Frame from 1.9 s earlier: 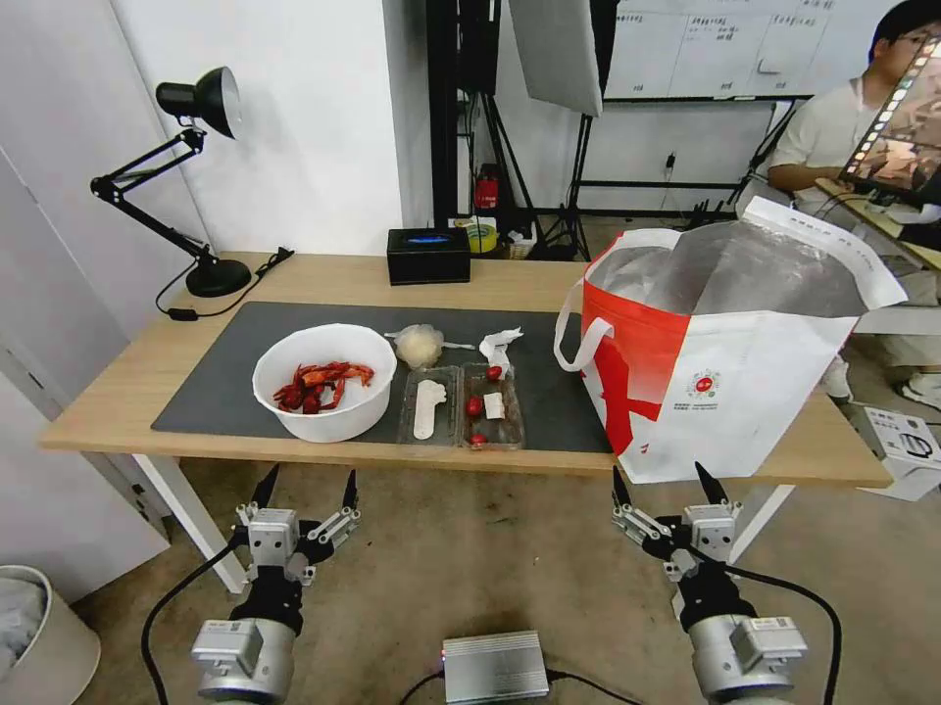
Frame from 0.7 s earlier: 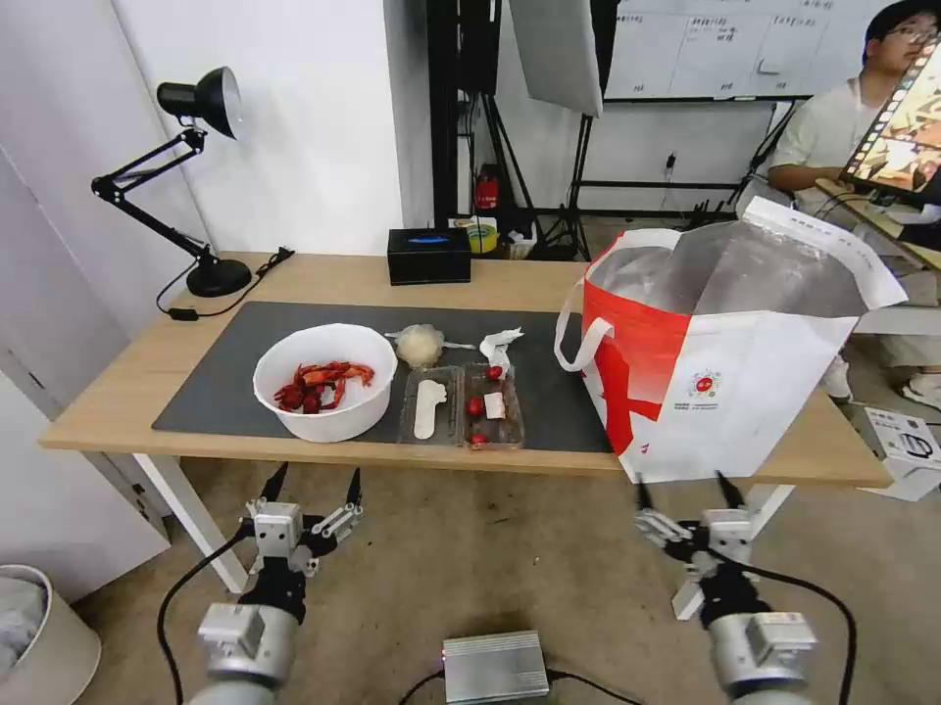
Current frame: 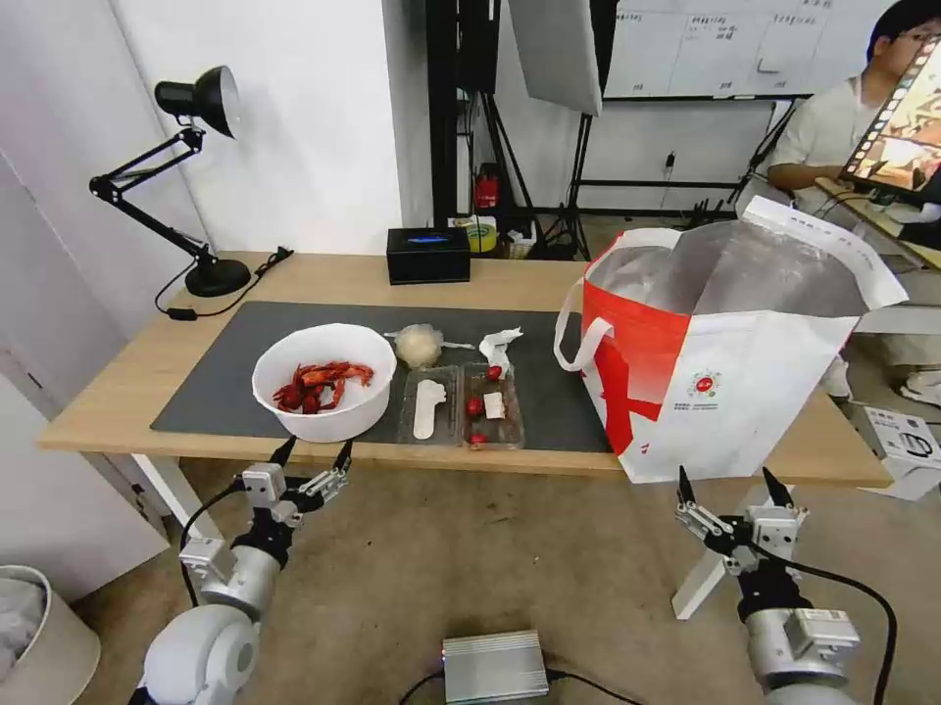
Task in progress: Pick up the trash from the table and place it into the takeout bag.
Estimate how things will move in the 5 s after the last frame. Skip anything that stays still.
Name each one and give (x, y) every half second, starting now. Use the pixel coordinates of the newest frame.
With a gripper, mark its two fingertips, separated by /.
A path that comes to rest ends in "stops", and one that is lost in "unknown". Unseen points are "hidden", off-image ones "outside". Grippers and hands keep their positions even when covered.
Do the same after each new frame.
robot's left gripper: (294, 440)/(352, 442) (306, 441)/(365, 445) (354, 443)/(404, 428) (388, 467)/(422, 424) (417, 467)/(443, 417) (435, 466)/(459, 416) (443, 465)/(467, 416) (445, 463)/(469, 415) (439, 459)/(463, 412) (436, 452)/(461, 407) (432, 441)/(460, 399)
robot's right gripper: (765, 474)/(682, 471) (766, 473)/(683, 471) (762, 472)/(680, 470) (758, 474)/(676, 473) (751, 477)/(671, 476) (757, 481)/(677, 479) (759, 484)/(679, 482) (759, 486)/(679, 483) (759, 491)/(680, 487) stops

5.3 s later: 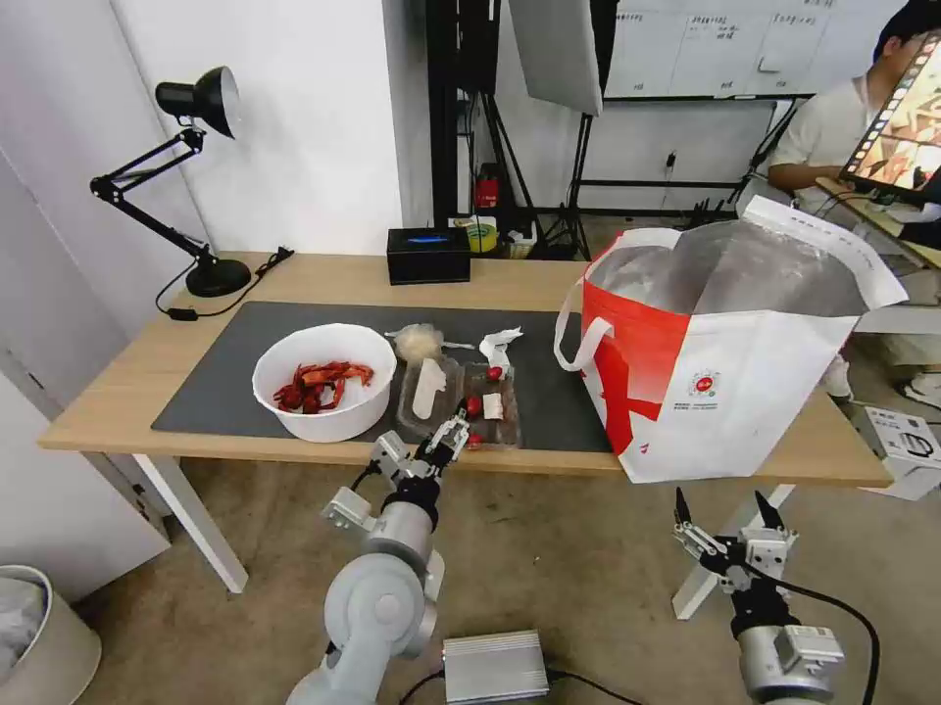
clear plastic clamshell box: (460, 402) (476, 397) (480, 399) stops
robot's left gripper: (432, 439)/(465, 401) (438, 413)/(479, 385) (456, 406)/(512, 403) (457, 394)/(490, 399) (476, 395)/(477, 395) (481, 407)/(481, 407) (496, 409)/(496, 410) (494, 419)/(494, 419) (501, 424)/(501, 424) stops
robot's right gripper: (758, 497)/(680, 493) (759, 498)/(681, 494) (749, 495)/(671, 492) (711, 479)/(637, 480) (658, 456)/(592, 458) (608, 449)/(553, 440) (587, 427)/(542, 409) (557, 423)/(518, 398) (538, 412)/(502, 383) (519, 417)/(484, 386) (509, 420)/(475, 387)

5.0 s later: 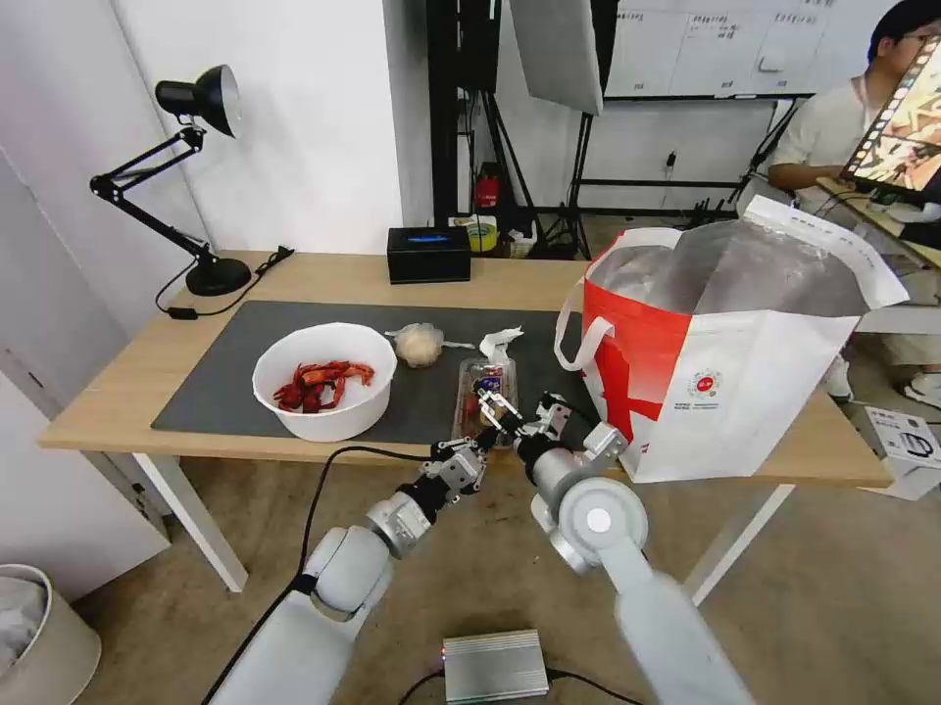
clear plastic clamshell box: (485, 402) (481, 403) (478, 404) (482, 403) (485, 400) (501, 379) (540, 341) (621, 273) (701, 206) (748, 183) (745, 223)
robot's left gripper: (500, 425)/(500, 425) (498, 428)/(499, 429) (503, 431)/(503, 431) (456, 402)/(477, 419) (362, 390)/(420, 417) (312, 392)/(379, 411) (306, 396)/(373, 410) (289, 393)/(359, 406) (288, 393)/(357, 407) (292, 397)/(360, 410) (295, 402)/(362, 415)
robot's right gripper: (509, 420)/(475, 387) (500, 419)/(477, 397) (496, 411)/(493, 409) (500, 412)/(499, 412) (504, 402)/(504, 402) (504, 389)/(504, 389) (565, 347)/(564, 347) (657, 274)/(657, 274) (744, 213)/(744, 213) (793, 184)/(792, 184) (776, 234)/(776, 234)

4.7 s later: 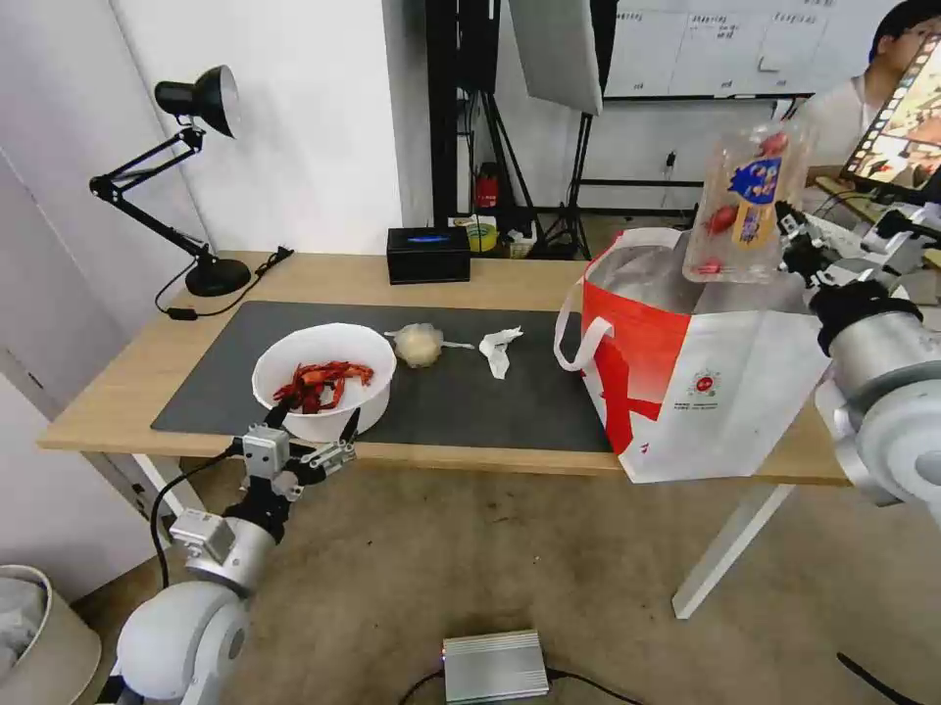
clear plastic clamshell box: (747, 203) (744, 240) (743, 260) hidden hidden hidden hidden hidden hidden hidden hidden
robot's left gripper: (291, 399)/(359, 412) (295, 401)/(363, 415) (297, 403)/(364, 416) (297, 403)/(364, 417) (295, 402)/(362, 415) (281, 405)/(349, 416) (263, 418)/(330, 425) (266, 421)/(332, 428) (253, 423)/(321, 429) stops
robot's right gripper: (780, 211)/(780, 211) (775, 258)/(774, 257) (775, 266)/(773, 263) (787, 259)/(768, 222) (772, 210)/(732, 180) (698, 266)/(636, 263) (648, 352)/(574, 363) (678, 416)/(601, 419) (679, 446)/(603, 445) (670, 451)/(595, 451) (651, 450)/(578, 454)

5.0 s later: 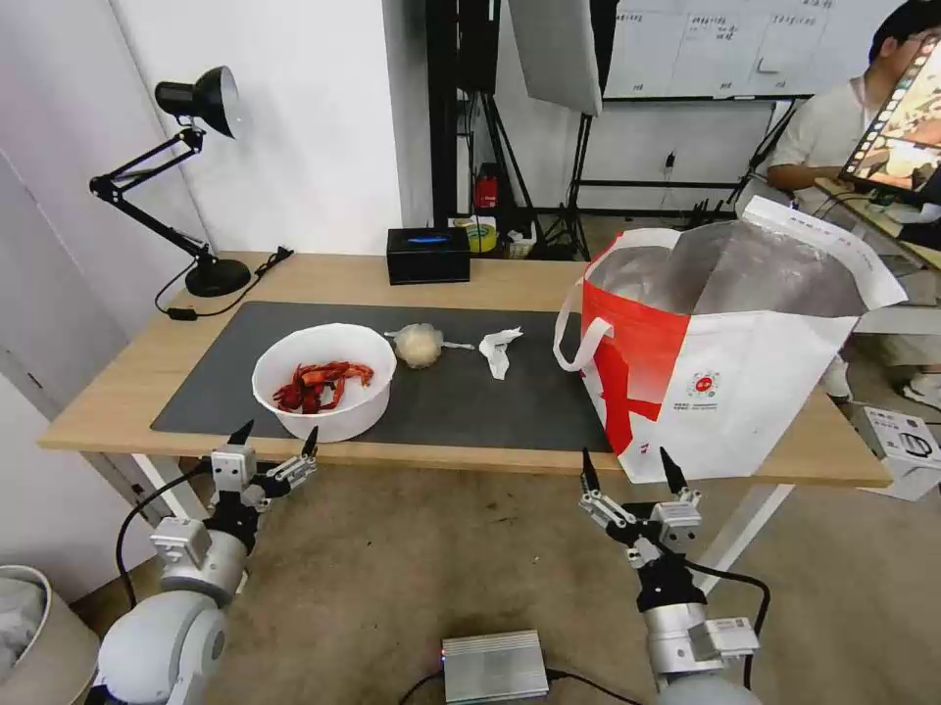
crumpled white tissue: (498, 350) (498, 350) (498, 350) (498, 350) (500, 347) (502, 342) (504, 339) (508, 338) (511, 337) (515, 331) (503, 316)
robot's left gripper: (249, 424)/(316, 429) (236, 417)/(307, 421) (229, 418)/(300, 420) (210, 417)/(284, 417) (191, 415)/(269, 413) (189, 419)/(266, 416) (192, 422)/(267, 419) (192, 426)/(266, 422) (200, 424)/(272, 421) stops
robot's right gripper: (658, 452)/(584, 454) (581, 417)/(514, 431) (541, 402)/(481, 416) (525, 358)/(468, 366) (522, 332)/(467, 333) (532, 332)/(479, 326) (527, 348)/(476, 342) (521, 357)/(481, 351) (513, 358)/(501, 356) (505, 352)/(504, 352) (496, 333)/(496, 333)

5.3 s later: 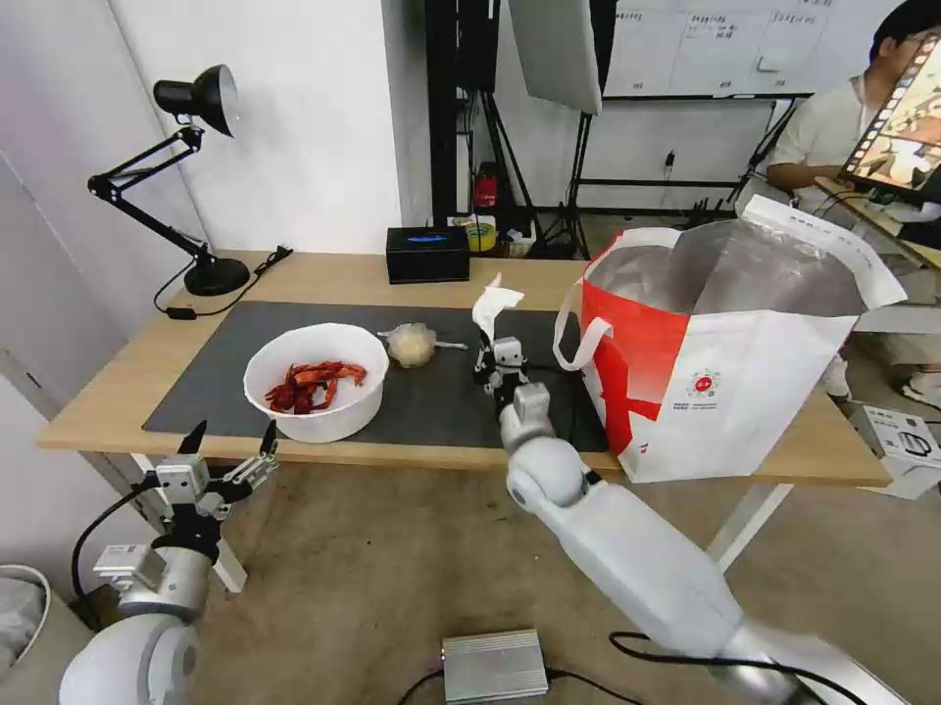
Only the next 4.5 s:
crumpled white tissue: (493, 307) (506, 345) (569, 360) (655, 323) (803, 232) (807, 225) (811, 217) (815, 210) (792, 251) hidden
robot's left gripper: (202, 425)/(275, 423) (204, 423)/(277, 422) (222, 428)/(292, 429) (230, 425)/(300, 428) (237, 427)/(307, 431) (236, 423)/(307, 428) (242, 428)/(312, 431) (251, 427)/(320, 431) (262, 426)/(330, 429) (262, 426)/(331, 429)
robot's right gripper: (482, 329)/(482, 329) (497, 371)/(497, 371) (554, 387)/(554, 387) (596, 384)/(595, 384) (751, 267)/(751, 268) (811, 203)/(810, 203) (805, 204)/(805, 204) (795, 230)/(795, 230) (772, 271)/(772, 271) (777, 281)/(746, 267)

